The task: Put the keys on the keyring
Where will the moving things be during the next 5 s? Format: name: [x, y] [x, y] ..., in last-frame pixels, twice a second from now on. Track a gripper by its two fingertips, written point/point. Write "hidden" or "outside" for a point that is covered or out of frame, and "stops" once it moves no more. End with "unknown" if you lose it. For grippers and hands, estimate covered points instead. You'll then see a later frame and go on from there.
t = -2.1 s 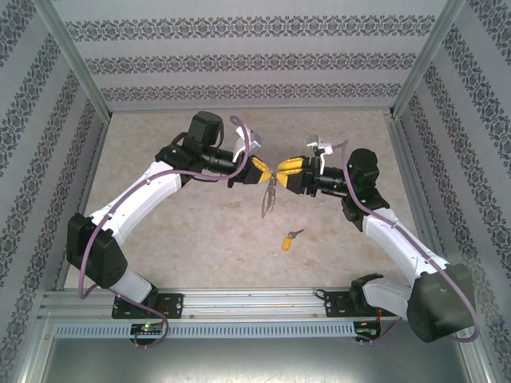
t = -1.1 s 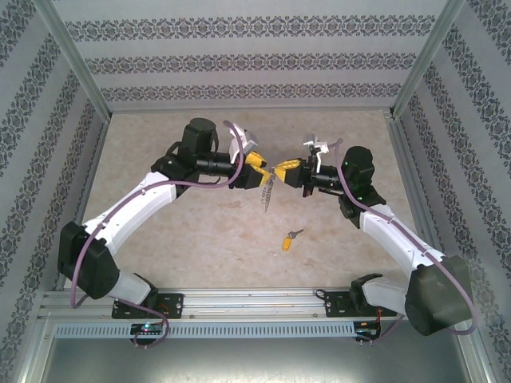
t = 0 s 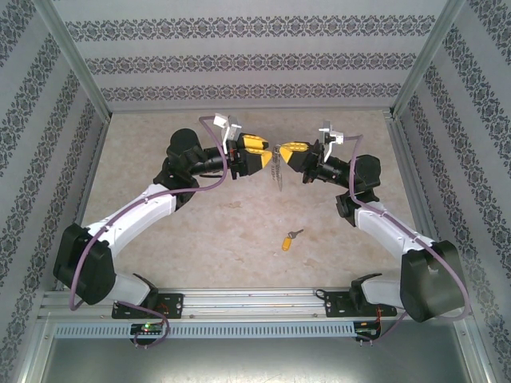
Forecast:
metal keyring holder with rings: [277, 169] [276, 172] [272, 176] [271, 176] [272, 175] [263, 182] [252, 184] [249, 183] stops
robot's left gripper: [268, 145]/[271, 154] [270, 145]/[273, 154] [272, 146]/[273, 152] [274, 149]/[274, 151] [274, 151]/[274, 151] [261, 162]/[261, 163] [249, 163]/[250, 163] [248, 158]/[248, 158] [245, 160]/[245, 160] stops
robot's right gripper: [281, 149]/[281, 148] [279, 149]/[279, 149] [278, 149]/[278, 149] [278, 149]/[278, 149] [281, 151]/[283, 143] [305, 158]/[316, 155] [303, 203]/[317, 207] [299, 230]/[312, 233] [289, 228]/[300, 231] [284, 230]/[293, 232] [286, 231]/[293, 232]

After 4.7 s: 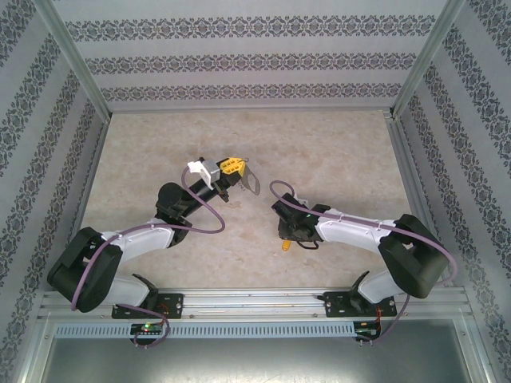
robot's right gripper: [285, 231]/[293, 232] [286, 232]/[293, 233] [291, 233]/[292, 233] [287, 234]/[295, 236] [282, 238]/[290, 238] [285, 236]/[289, 236] [286, 235]/[290, 235] [286, 234]/[289, 234] [285, 235]/[289, 235] [288, 233]/[289, 233] [309, 191]/[309, 191]

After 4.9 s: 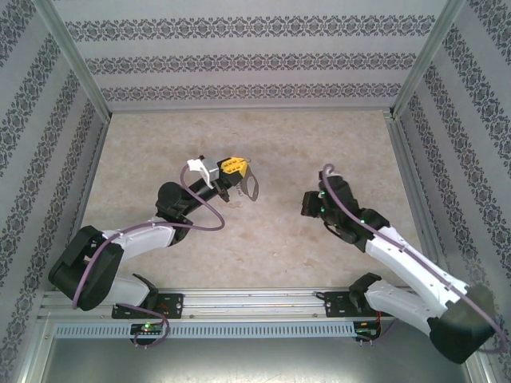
metal keyring holder with rings: [248, 182] [260, 183] [265, 186] [269, 188] [271, 191] [272, 193] [273, 194] [273, 192] [274, 190] [272, 187] [271, 184]
key with yellow tag: hidden [303, 179] [298, 180] [292, 181] [287, 181] [283, 180] [280, 179] [278, 177] [277, 176] [275, 174] [274, 172]
robot's left gripper: [245, 162]/[245, 162] [261, 160]/[261, 160] [267, 168]/[267, 168] [272, 172]/[272, 172] [273, 172]/[273, 172] [275, 175]/[275, 175] [275, 174]/[275, 175] [275, 174]/[276, 174] [275, 170]/[275, 170] [276, 165]/[276, 166] [269, 158]/[269, 159]
robot's right gripper: [306, 197]/[307, 198] [301, 174]/[302, 174] [303, 170]/[303, 169] [298, 171]/[298, 170] [286, 176]/[287, 176] [280, 173]/[280, 173] [279, 172]/[279, 172] [284, 168]/[284, 168] [282, 170]/[284, 168] [296, 171]/[304, 165] [291, 168]/[298, 163]

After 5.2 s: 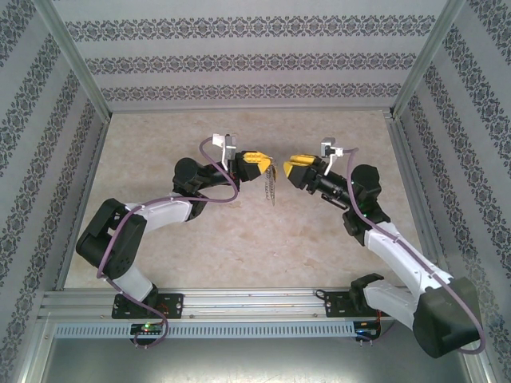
metal keyring holder with rings: [270, 183] [271, 183] [270, 182] [271, 179] [274, 177] [268, 179] [263, 180] [263, 179] stops
robot's left gripper: [269, 160]/[269, 160] [269, 160]/[269, 160] [269, 160]/[269, 160] [269, 158]/[269, 160] [249, 140]/[253, 151] [250, 142]/[253, 155] [256, 146]/[257, 156] [260, 153]/[260, 161] [262, 155]/[262, 159] stops
robot's right gripper: [285, 164]/[291, 159] [276, 163]/[280, 157] [274, 163]/[275, 160] [274, 162]/[274, 162] [278, 156]/[278, 156] [274, 155]/[274, 154] [271, 161]/[271, 161] [266, 159]/[266, 159] [264, 160]/[264, 159] [265, 159]/[265, 159] [277, 161]/[284, 153]

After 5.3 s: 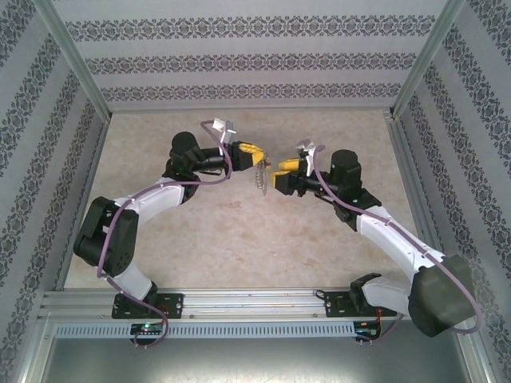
metal keyring holder with rings: [261, 176] [266, 177] [264, 177] [260, 178] [255, 180] [267, 175] [270, 175] [267, 179] [261, 180] [270, 180] [273, 177]
key with yellow tag: [267, 164] [271, 169] [268, 169] [267, 171] [265, 173] [269, 169] [269, 166] [268, 167] [268, 167] [273, 167] [280, 166]
robot's right gripper: [271, 174]/[280, 166] [270, 170]/[279, 162] [266, 166]/[270, 162] [266, 170]/[266, 170] [260, 174]/[261, 174] [278, 172]/[282, 166] [273, 161]/[278, 156] [269, 158]/[273, 152] [269, 158]/[269, 157] [272, 160]/[272, 159] [280, 155]/[281, 155]

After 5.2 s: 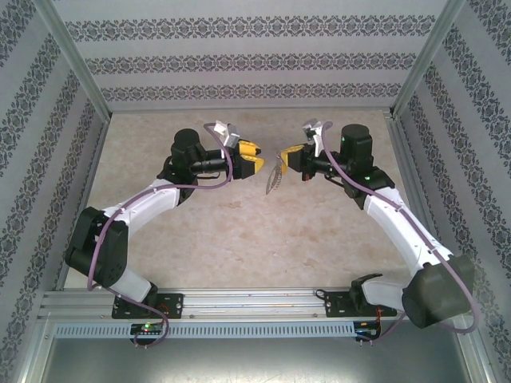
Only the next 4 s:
metal keyring holder with rings: [274, 176] [274, 173] [271, 176] [268, 177] [267, 177] [266, 177] [265, 176] [265, 174] [264, 172]
key with yellow tag: [283, 165] [280, 159] [275, 162] [274, 164] [273, 166] [272, 166] [270, 166] [268, 164] [267, 163]
robot's right gripper: [282, 155]/[282, 154] [278, 153]/[278, 153] [275, 156]/[275, 155] [271, 156]/[272, 156] [270, 157]/[271, 156] [269, 158]/[269, 157] [269, 157]/[269, 157] [270, 156]/[270, 156] [284, 154]/[291, 148]

